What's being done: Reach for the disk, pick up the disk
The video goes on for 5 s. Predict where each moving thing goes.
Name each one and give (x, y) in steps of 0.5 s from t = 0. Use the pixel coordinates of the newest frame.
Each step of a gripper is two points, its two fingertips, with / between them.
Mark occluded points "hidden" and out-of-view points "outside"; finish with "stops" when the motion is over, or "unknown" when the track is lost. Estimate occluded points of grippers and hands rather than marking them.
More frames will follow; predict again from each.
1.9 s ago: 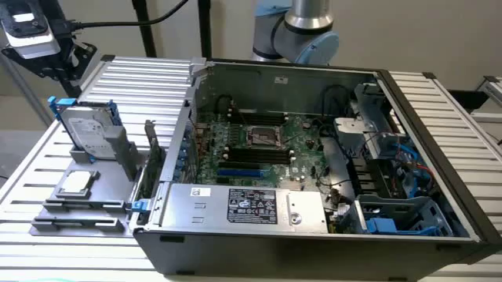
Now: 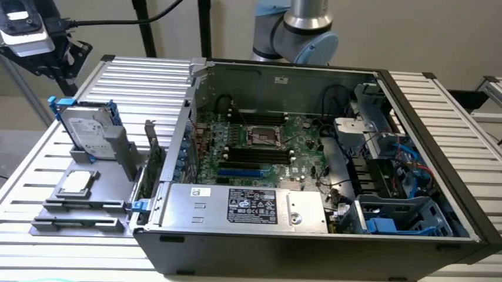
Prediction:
black robot gripper: (72, 96)/(77, 94) (62, 92)/(67, 91) (58, 91)/(63, 89) stops

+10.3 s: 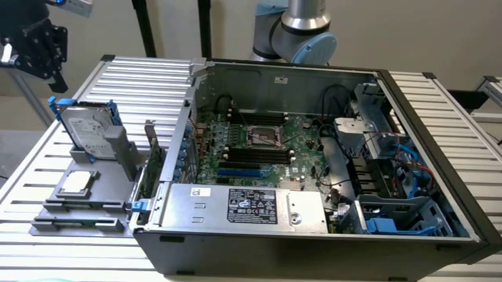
black robot gripper: (60, 92)/(63, 89) (60, 95)/(65, 88) (59, 98)/(66, 87) (58, 102)/(68, 86) (57, 105)/(70, 85) (58, 108)/(72, 87) (60, 112)/(73, 91) (62, 115)/(75, 96) (64, 119)/(77, 99) (65, 121)/(78, 101) (67, 123)/(79, 103)

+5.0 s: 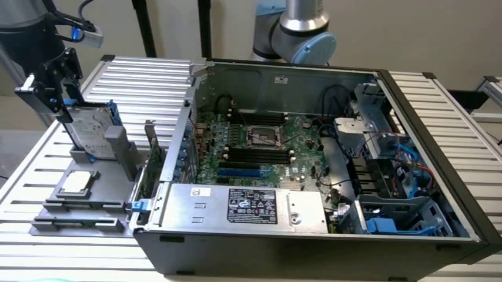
black robot gripper: (67, 123)/(79, 103) (67, 124)/(79, 104) (67, 124)/(79, 105) (67, 125)/(79, 106) (66, 126)/(79, 106) (66, 126)/(79, 107) (66, 126)/(79, 107) (66, 126)/(79, 107) (67, 126)/(78, 108) (69, 124)/(76, 111) (71, 123)/(74, 116)

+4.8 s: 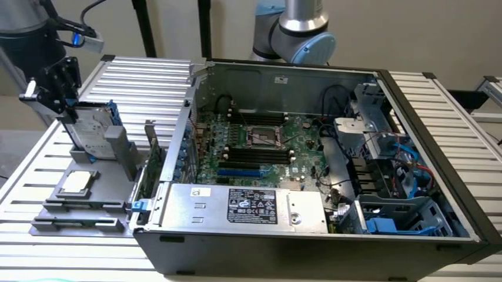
hard disk in blue caddy: (93, 132) (93, 132) (93, 132) (93, 132) (93, 133) (93, 133) (93, 133) (90, 128) (88, 122) (85, 115) (81, 106)
black robot gripper: (71, 123)/(74, 116) (71, 123)/(74, 116) (70, 124)/(73, 117) (70, 125)/(73, 118) (69, 125)/(72, 118) (69, 125)/(72, 118) (69, 125)/(72, 118) (66, 119)/(69, 112) (61, 112)/(65, 105) (57, 104)/(61, 97) (52, 94)/(56, 87)

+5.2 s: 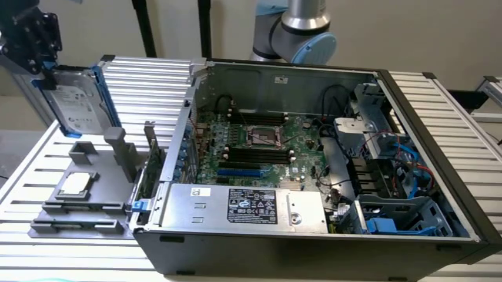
hard disk in blue caddy: (79, 102) (76, 91) (74, 80) (76, 68) (79, 57) (87, 48) (96, 41) (111, 37) (127, 34) (142, 33) (157, 33)
black robot gripper: (49, 89)/(53, 82) (45, 78)/(49, 71) (42, 66)/(46, 59) (44, 53)/(48, 47) (48, 40)/(52, 34) (55, 29)/(59, 23) (64, 20)/(68, 14) (80, 15)/(83, 9) (96, 11)/(99, 5) (111, 10)/(115, 4) (127, 10)/(130, 4)

